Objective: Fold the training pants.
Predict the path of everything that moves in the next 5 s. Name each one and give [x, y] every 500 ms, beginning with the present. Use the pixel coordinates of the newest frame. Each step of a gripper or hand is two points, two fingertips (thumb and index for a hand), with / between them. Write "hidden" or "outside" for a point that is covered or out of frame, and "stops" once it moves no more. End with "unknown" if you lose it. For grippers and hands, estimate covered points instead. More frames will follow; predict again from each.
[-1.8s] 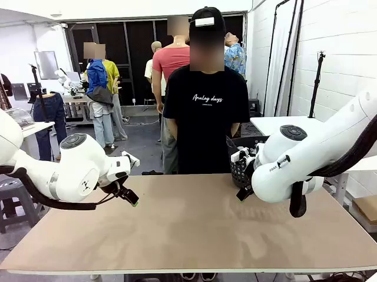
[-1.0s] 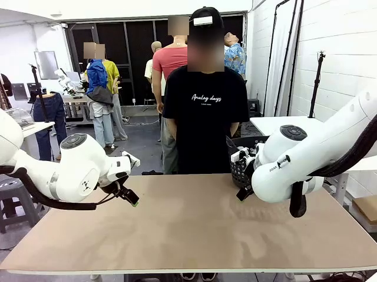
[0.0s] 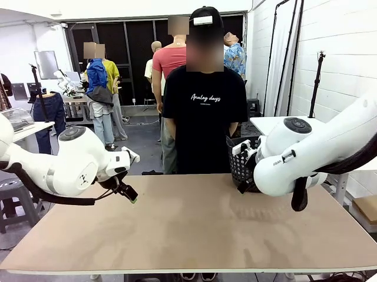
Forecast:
gray training pants: [254, 163] [254, 163] [254, 163] [254, 163] [254, 163] [254, 163] [254, 164] [254, 164] [256, 152] [259, 127] [233, 81]
hand on the left: outside outside outside [187, 177]/[184, 184] [206, 152]/[208, 156] [235, 137]/[243, 138] [247, 151]/[257, 151] [247, 155]/[257, 156] [253, 143]/[261, 142] [253, 117]/[260, 117] outside
robot's left gripper: [134, 202]/[118, 193] [128, 182]/[111, 173] [128, 170]/[110, 160] [126, 161]/[108, 149] stops
robot's right gripper: [257, 183]/[241, 194] [262, 165]/[245, 175] [265, 154]/[248, 165] [267, 144]/[249, 155] stops

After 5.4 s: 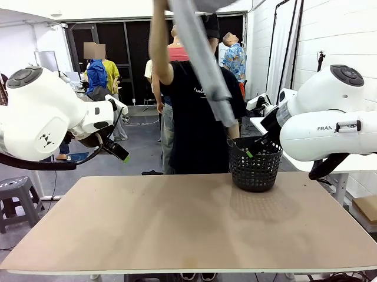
gray training pants: [197, 34] [150, 120] [160, 127] [170, 134] [180, 142] [187, 156] [189, 177] [190, 194] [185, 182] [177, 156] [176, 149]
hand on the left: outside [147, 78]/[143, 84] [155, 91]/[151, 97] [163, 104]/[160, 111] [171, 113]/[169, 120] [177, 118]/[176, 126] [169, 121]/[170, 129] [164, 127]/[166, 134] [149, 116]/[150, 125] [141, 83]/[142, 93] [141, 71]/[140, 78]
hand on the right: outside [204, 142]/[204, 154] [201, 122]/[199, 131] [198, 102]/[193, 108] [196, 84]/[189, 87] [198, 84]/[192, 86] [209, 107]/[206, 113] [216, 127]/[214, 134] [210, 111]/[207, 118] [212, 76]/[209, 84] [212, 63]/[208, 72]

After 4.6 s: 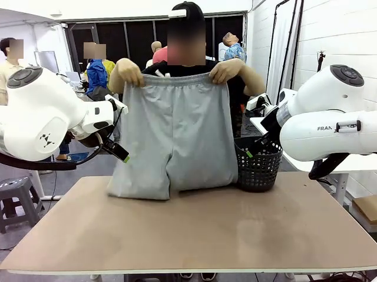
gray training pants: [176, 152] [176, 148] [176, 145] [183, 146] [187, 145] [186, 141] [184, 140] [179, 144] [176, 138] [176, 138] [179, 142]
hand on the left: [141, 78]/[143, 86] [141, 70]/[139, 76] [140, 62]/[136, 66] [160, 61]/[156, 64] [172, 60]/[170, 65] [165, 55]/[164, 63] [165, 56]/[165, 66] [173, 59]/[172, 71] [174, 51]/[169, 63] [180, 53]/[175, 64] [187, 60]/[183, 71]
hand on the right: [213, 70]/[210, 78] [211, 61]/[207, 70] [209, 53]/[204, 63] [199, 57]/[195, 65] [193, 60]/[189, 67] [196, 58]/[191, 65] [195, 59]/[189, 65] [198, 83]/[196, 90] [203, 137]/[201, 146] [201, 137]/[199, 145] [200, 90]/[198, 97]

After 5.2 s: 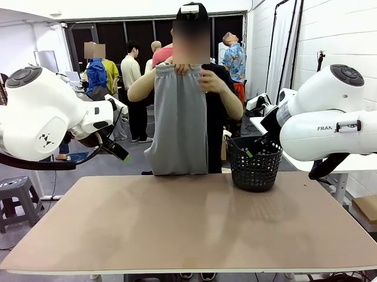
gray training pants: [180, 143] [187, 159] [194, 184] [183, 169] [177, 163] [178, 158] [178, 153] [180, 152] [183, 153] [187, 151] [190, 151]
hand on the left: [190, 63]/[187, 74] [175, 86]/[174, 94] [188, 111]/[186, 118] [178, 93]/[177, 102] [178, 92]/[177, 103] [182, 90]/[181, 101] [186, 87]/[184, 99] [193, 86]/[186, 104] [201, 85]/[187, 110] [209, 86]/[195, 109] [216, 88]/[201, 110]
hand on the right: [200, 72]/[197, 78] [196, 83]/[189, 92] [207, 109]/[201, 115] [193, 95]/[186, 102] [191, 104]/[186, 111] [207, 131]/[205, 139] [224, 159]/[224, 168] outside outside outside outside

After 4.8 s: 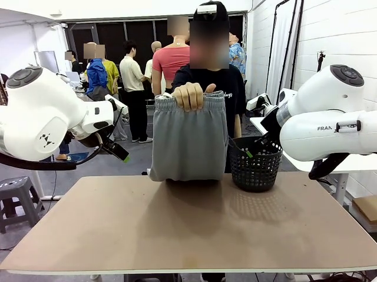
hand on the left: [214, 86]/[200, 108] [218, 90]/[201, 112] [222, 95]/[202, 116] [224, 96]/[204, 116] [222, 96]/[202, 116] [222, 96]/[201, 116] [223, 97]/[203, 117] stops
robot's left gripper: [126, 160]/[108, 149] [125, 160]/[109, 145] [124, 163]/[120, 143] [124, 163]/[123, 142] [125, 164]/[123, 144] [129, 171]/[132, 150] [139, 166]/[141, 147] [151, 163]/[152, 143] [157, 157]/[158, 138] [165, 149]/[162, 130] [170, 148]/[169, 130]
robot's right gripper: [267, 142]/[250, 154] [265, 140]/[250, 154] [262, 136]/[256, 156] [261, 134]/[259, 156] [260, 135]/[257, 156] [246, 146]/[245, 166] [238, 143]/[238, 162] [231, 141]/[231, 160] [227, 140]/[228, 159] [220, 138]/[222, 156] [215, 136]/[217, 154]

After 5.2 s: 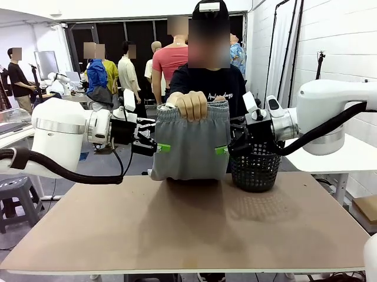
hand on the left: [224, 98]/[204, 118] [224, 97]/[205, 116] [224, 97]/[205, 116] [222, 99]/[204, 118] [220, 100]/[203, 119] [218, 101]/[202, 118] [214, 100]/[203, 113] [206, 97]/[197, 94] [160, 157]/[155, 165] outside outside
robot's left gripper: [170, 148]/[170, 131] [171, 145]/[170, 128] [176, 142]/[175, 127] [177, 140]/[177, 131] [177, 135]/[177, 133] stops
robot's right gripper: [214, 133]/[216, 151] [211, 129]/[213, 146] [207, 126]/[209, 143] [202, 129]/[203, 137] [201, 133]/[201, 134] stops

